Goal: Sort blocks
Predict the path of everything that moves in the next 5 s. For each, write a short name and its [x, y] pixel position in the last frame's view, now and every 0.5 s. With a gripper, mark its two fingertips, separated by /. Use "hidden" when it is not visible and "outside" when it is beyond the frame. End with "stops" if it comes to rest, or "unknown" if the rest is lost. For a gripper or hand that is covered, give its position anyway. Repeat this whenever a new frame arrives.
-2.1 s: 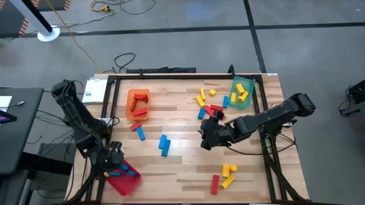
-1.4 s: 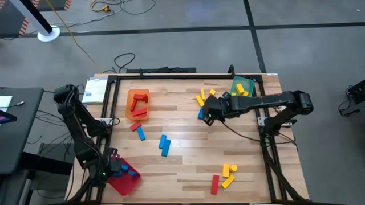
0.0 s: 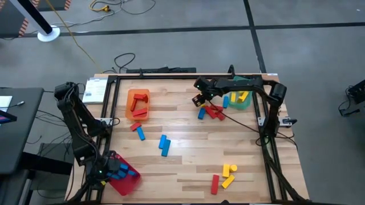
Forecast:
slim yellow block: hidden [201, 93] [201, 93] hidden hidden [215, 92] hidden hidden hidden hidden hidden
robot's left gripper: [114, 174]/[111, 182] [114, 173]/[112, 181] [116, 172]/[113, 180] [117, 172]/[114, 180] [116, 172]/[113, 180] [116, 169]/[112, 177] [133, 165]/[129, 174] [143, 164]/[140, 172] [151, 166]/[148, 174] [154, 166]/[150, 175] [158, 160]/[155, 168]
robot's right gripper: [200, 99]/[205, 96] [202, 97]/[205, 95] [201, 97]/[204, 95] [201, 99]/[203, 98] [202, 96]/[203, 95] [214, 91]/[215, 90] [230, 95]/[232, 94] [241, 95]/[243, 94] [244, 89]/[245, 88] [242, 91]/[244, 91] [244, 94]/[248, 93]

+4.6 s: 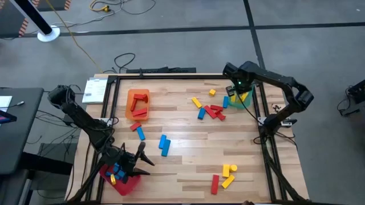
robot's left gripper: [154, 166]/[150, 174] [159, 158]/[156, 167] [161, 155]/[158, 163] [162, 156]/[158, 164] [162, 156]/[158, 164] [161, 159]/[157, 167] [161, 162]/[157, 170] [162, 147]/[160, 155] [139, 139]/[139, 146] [125, 132]/[128, 138] [127, 129]/[130, 135]
robot's right gripper: [244, 92]/[246, 92] [243, 94]/[248, 93] [242, 94]/[247, 92] [237, 95]/[243, 92] [231, 104]/[236, 100] [228, 117]/[233, 113] [227, 131]/[232, 126] [223, 141]/[227, 135] [222, 145]/[226, 139] stops

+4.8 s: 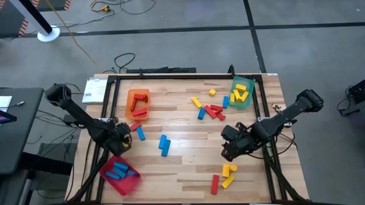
small red block: [136, 126] [137, 126] [139, 125] [140, 125] [144, 126] [148, 131] [151, 131] [152, 126] hidden hidden hidden
blue block: [141, 133] [141, 134] [142, 134] [143, 134] [145, 135] [146, 140] [147, 144] stops
robot's left gripper: [126, 130]/[129, 136] [127, 127]/[130, 133] [129, 125]/[133, 131] [135, 125]/[138, 131] [139, 124]/[142, 130] [145, 132]/[146, 136] [148, 137]/[148, 141] [148, 124]/[149, 128] [132, 104]/[133, 108] [131, 102]/[133, 107] [131, 100]/[133, 106]

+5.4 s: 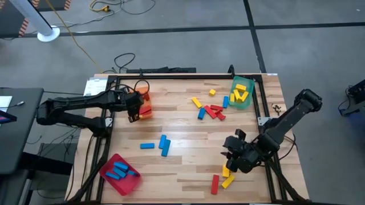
long yellow block: [228, 182] hidden hidden hidden hidden hidden hidden [211, 140] [234, 95] [236, 91] [237, 93]
robot's left gripper: [134, 100]/[136, 107] [151, 114]/[151, 122] [161, 134]/[158, 143] [166, 143]/[163, 151] [169, 146]/[166, 154] [169, 146]/[166, 154] [169, 148]/[165, 156] [171, 153]/[167, 162] stops
robot's right gripper: [221, 153]/[223, 147] [215, 167]/[215, 157] [217, 176]/[216, 165] [218, 187]/[216, 176] [226, 189]/[223, 179] [229, 186]/[225, 179] [217, 184]/[216, 181] [208, 138]/[208, 134] [231, 99]/[233, 95] [238, 90]/[240, 88] [239, 90]/[242, 88]

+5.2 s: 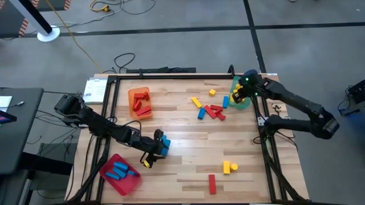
blue block: hidden hidden [147, 146] [147, 146] [147, 146] hidden hidden hidden [119, 172] stops
robot's left gripper: [169, 150]/[166, 158] [151, 137]/[150, 146] [146, 142]/[144, 152] [147, 142]/[146, 151] [147, 143]/[146, 147] [144, 140]/[143, 144] [141, 142]/[140, 147] [124, 156]/[122, 161] [116, 168]/[114, 173] [115, 171]/[113, 176] [115, 171]/[113, 178]
robot's right gripper: [238, 91]/[241, 90] [240, 91]/[243, 89] [238, 92]/[241, 91] [237, 94]/[244, 91] [236, 92]/[243, 89] [233, 95]/[239, 92] [229, 104]/[234, 100] [227, 111]/[231, 106] [223, 116]/[228, 110] [219, 118]/[223, 112] [211, 117]/[216, 111]

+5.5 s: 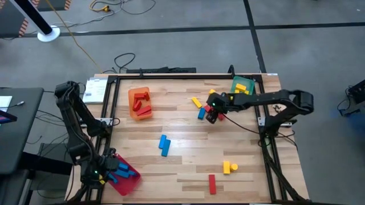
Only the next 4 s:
red block: hidden [216, 108] [215, 107] [214, 106] [213, 105] [207, 108] [190, 115] [185, 127] [180, 138]
robot's left gripper: [117, 170]/[113, 180] [120, 171]/[115, 182] [121, 171]/[116, 181] [121, 170]/[116, 181] [121, 169]/[116, 180] [126, 159]/[123, 170] [137, 134]/[138, 145] [149, 142]/[149, 154] [162, 136]/[160, 148]
robot's right gripper: [209, 111]/[213, 106] [216, 108]/[219, 102] [214, 108]/[217, 102] [213, 111]/[216, 105] [214, 109]/[215, 107] [209, 111]/[210, 109] [192, 119]/[192, 117] [183, 138]/[182, 135] [182, 145]/[182, 143]

